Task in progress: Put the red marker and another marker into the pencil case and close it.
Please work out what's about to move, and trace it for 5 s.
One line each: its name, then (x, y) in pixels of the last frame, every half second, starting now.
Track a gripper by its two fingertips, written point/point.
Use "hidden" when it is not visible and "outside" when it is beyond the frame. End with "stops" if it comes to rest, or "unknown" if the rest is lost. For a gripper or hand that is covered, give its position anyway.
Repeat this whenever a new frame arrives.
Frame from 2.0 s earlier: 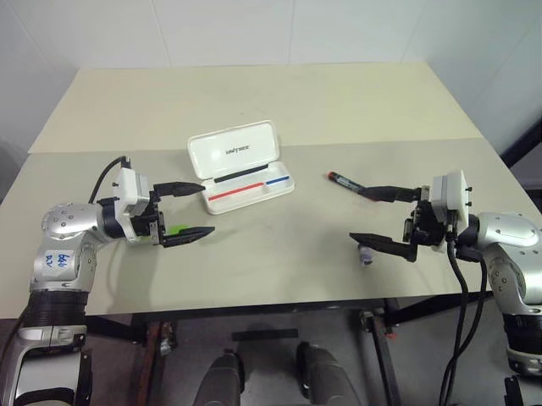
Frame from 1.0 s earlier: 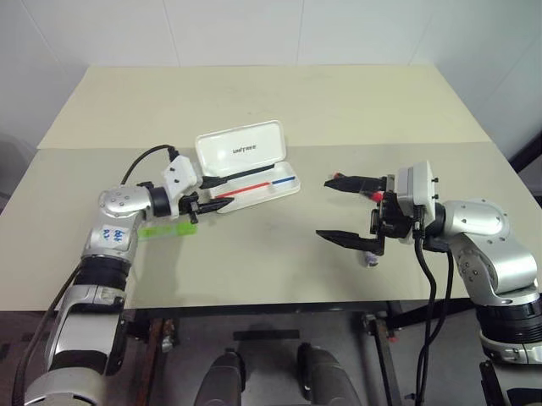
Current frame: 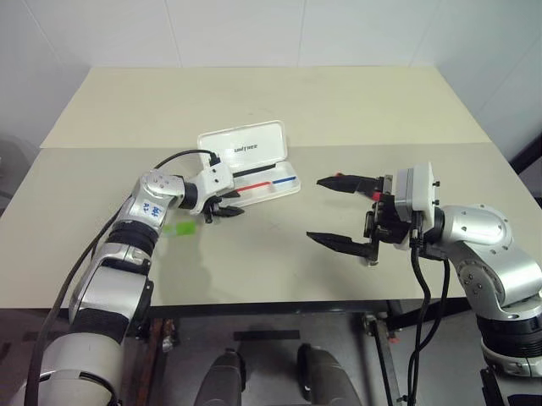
white pencil case: (248, 167) (250, 167) (279, 198) (271, 205) (270, 208) (271, 206) (269, 207) (267, 207) stops
red and black marker: (360, 187) (361, 189) (361, 187) (360, 187) (359, 187) (359, 187) (357, 187) (355, 187) (355, 187) (344, 192) (372, 161)
green highlighter: (167, 231) (169, 231) (168, 232) hidden hidden hidden hidden (158, 235) stops
left gripper: (240, 195)/(245, 211) (243, 200)/(246, 207) (253, 232)/(256, 239) (252, 240)/(253, 248) (255, 244)/(255, 259) (267, 232)/(266, 268) (248, 207)/(249, 245) (229, 182)/(232, 222) (218, 175)/(223, 217) (218, 178)/(224, 219) (228, 178)/(232, 220)
right gripper: (316, 183)/(306, 233) (314, 176)/(304, 229) (312, 173)/(301, 227) (306, 176)/(295, 228) (305, 176)/(293, 229) (309, 176)/(297, 226) (331, 178)/(318, 217) (354, 179)/(338, 208) (366, 178)/(347, 199) (350, 191)/(344, 200) (376, 162)/(372, 171)

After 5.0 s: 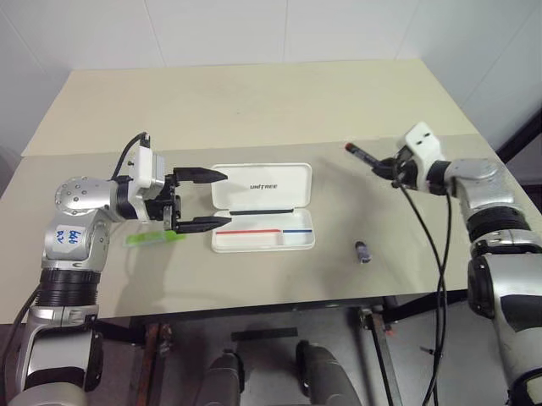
white pencil case: (263, 208) (263, 208) (264, 207) (265, 207) (266, 207) (265, 207) (267, 207) (266, 207) (270, 207) stops
red and black marker: (372, 161) (332, 182) (288, 212) (268, 214) (268, 215) (266, 217) (268, 216) (267, 216) (271, 216) (274, 217) (274, 220)
green highlighter: (155, 238) (155, 236) (156, 235) (157, 235) (158, 234) (157, 234) (159, 234) (165, 233) (197, 225) (231, 217) (259, 224)
left gripper: (228, 178)/(232, 220) (214, 189)/(218, 229) (204, 195)/(209, 233) (201, 196)/(207, 234) (194, 198)/(201, 236) (170, 203)/(179, 239) (147, 216)/(155, 246) (163, 226)/(167, 245) (195, 218)/(196, 236) (228, 211)/(229, 227) (257, 216)/(257, 232)
right gripper: (376, 162)/(372, 171) (338, 183)/(336, 193) (296, 209)/(295, 220) (273, 208)/(273, 225) (266, 207)/(269, 244) (277, 210)/(283, 260) (289, 204)/(292, 255) (290, 199)/(291, 250) (294, 200)/(293, 250) (298, 202)/(296, 251) (301, 203)/(294, 253)

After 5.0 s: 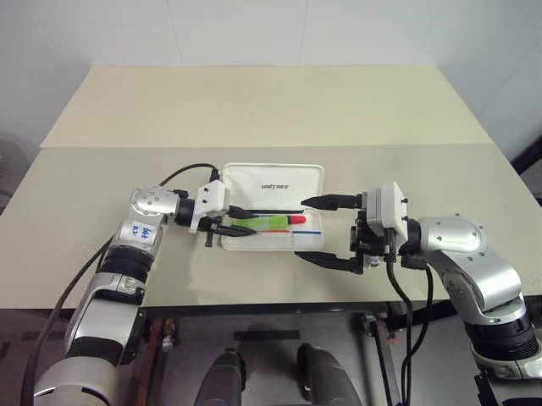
green highlighter: (259, 224) (257, 229) (257, 238) (257, 238) (257, 238) (258, 238) (257, 238) (250, 239) stops
small purple eraser: (372, 257) (370, 256) (371, 256) (370, 256) (369, 256) (369, 256) (368, 250) (359, 233) (315, 222) (301, 231) (305, 235)
left gripper: (257, 216)/(257, 232) (255, 220)/(254, 237) (256, 223)/(255, 245) (258, 227)/(256, 256) (258, 219)/(256, 253) (244, 211)/(240, 247) (231, 203)/(230, 239) (232, 201)/(231, 238) (232, 203)/(231, 239) stops
right gripper: (301, 203)/(294, 253) (302, 201)/(293, 251) (302, 198)/(292, 248) (301, 196)/(291, 246) (339, 206)/(316, 234) (371, 227)/(340, 238) (368, 232)/(344, 238) (343, 216)/(335, 220) (296, 212)/(294, 222) (277, 224)/(276, 234) (283, 231)/(282, 240)

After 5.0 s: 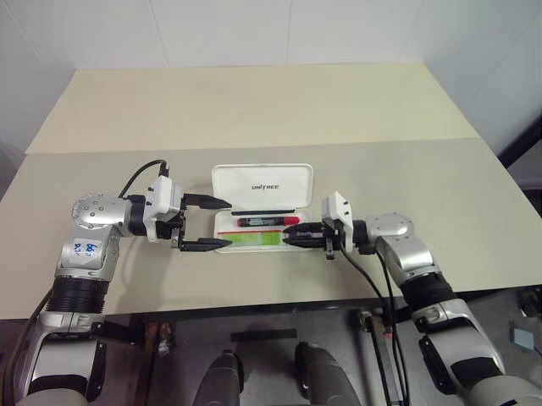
white pencil case: (263, 208) (263, 208) (265, 208) (266, 208) (267, 209) (268, 211) (271, 219) (275, 227) stops
left gripper: (232, 206)/(233, 242) (232, 206)/(233, 242) (221, 202)/(222, 227) (207, 199)/(208, 208) (204, 189)/(206, 192) (220, 172)/(222, 176) (243, 198)/(245, 202) (266, 224)/(267, 227) (266, 223)/(267, 227) (257, 212)/(257, 216) (213, 182)/(227, 219)
right gripper: (283, 231)/(282, 240) (282, 208)/(279, 243) (301, 202)/(296, 241) (326, 200)/(318, 240) (336, 199)/(325, 240) (335, 199)/(322, 240) (330, 190)/(315, 232) (326, 181)/(309, 224) (324, 180)/(305, 222) (321, 183)/(302, 223) (335, 204)/(318, 241)

